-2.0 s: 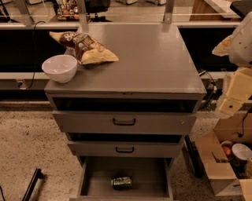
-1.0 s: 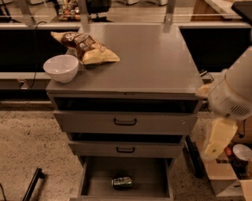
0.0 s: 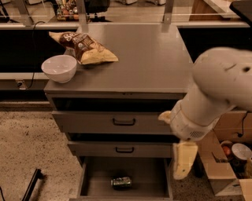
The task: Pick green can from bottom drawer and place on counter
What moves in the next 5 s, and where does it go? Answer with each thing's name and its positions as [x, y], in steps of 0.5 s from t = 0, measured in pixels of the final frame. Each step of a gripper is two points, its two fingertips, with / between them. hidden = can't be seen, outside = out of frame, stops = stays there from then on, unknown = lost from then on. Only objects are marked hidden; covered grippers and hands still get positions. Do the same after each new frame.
robot gripper: [159, 118]/[178, 178] [147, 139]/[168, 199] [143, 146]/[166, 199] [134, 154]/[155, 199] [131, 159]/[150, 199] [131, 160]/[147, 199] [132, 163]/[145, 199] [134, 159]/[136, 199] [135, 156]/[132, 197] [132, 157]/[130, 197] [126, 157]/[124, 197]

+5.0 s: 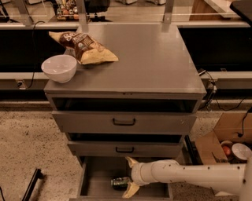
robot gripper: [126, 157]/[124, 197] [126, 156]/[124, 194] [121, 161]/[120, 192] [114, 170]/[114, 190] [113, 172]/[112, 191] [116, 169]/[115, 194] [116, 169]/[115, 194] [117, 168]/[116, 191] [118, 167]/[116, 189] [120, 168]/[117, 190] [120, 169]/[118, 190]

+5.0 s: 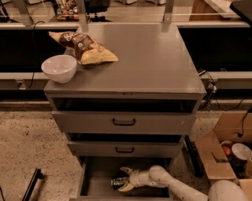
green can: [121, 182] [121, 182] [121, 182] [121, 182] [121, 178] [122, 175] [124, 175] [125, 178] [126, 178] [135, 172] [156, 151]
robot gripper: [120, 169]/[118, 190] [120, 171]/[118, 190] [120, 173]/[119, 188] [120, 174]/[119, 187] [121, 171]/[120, 184] [122, 168]/[121, 182] [124, 168]/[123, 183] [124, 170]/[124, 186] [125, 170]/[125, 187] [133, 162]/[134, 182] [155, 138]/[155, 163]

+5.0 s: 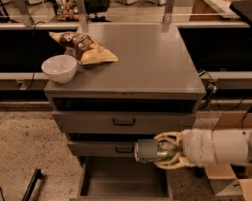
green can: [156, 151] [161, 142] [159, 140] [153, 114] [144, 81] [142, 65] [139, 50] [140, 55] [141, 62] [142, 63] [142, 64]
robot gripper: [155, 138]/[155, 163] [157, 131]/[159, 154] [155, 129]/[157, 152] [150, 103]/[153, 125] [142, 69]/[146, 91] [142, 54]/[141, 74] [141, 39]/[136, 56] [143, 45]/[137, 60] [143, 49]/[136, 67] [144, 46]/[136, 71] [148, 42]/[138, 75]

